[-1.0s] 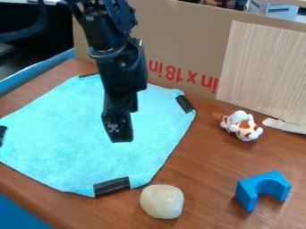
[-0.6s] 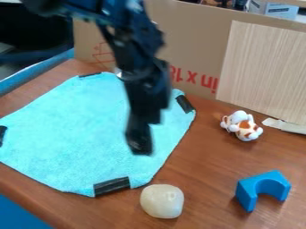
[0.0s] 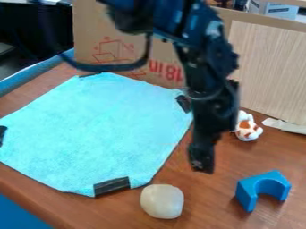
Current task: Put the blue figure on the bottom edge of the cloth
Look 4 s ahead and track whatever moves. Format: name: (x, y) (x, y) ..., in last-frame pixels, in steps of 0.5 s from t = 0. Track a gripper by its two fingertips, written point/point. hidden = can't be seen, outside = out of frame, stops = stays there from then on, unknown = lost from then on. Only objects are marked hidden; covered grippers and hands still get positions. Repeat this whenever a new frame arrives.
blue arch block: (262, 188) (262, 188) (262, 188) (254, 190) (224, 173) (174, 149) (126, 138) (77, 127) (48, 121)
black robot gripper: (203, 172)/(204, 160) (237, 179)/(237, 166) (267, 201)/(263, 184) (258, 203)/(255, 187) (224, 183)/(224, 170) (173, 157)/(172, 146) (126, 145)/(123, 136) (79, 133)/(74, 125) (51, 126)/(45, 119)

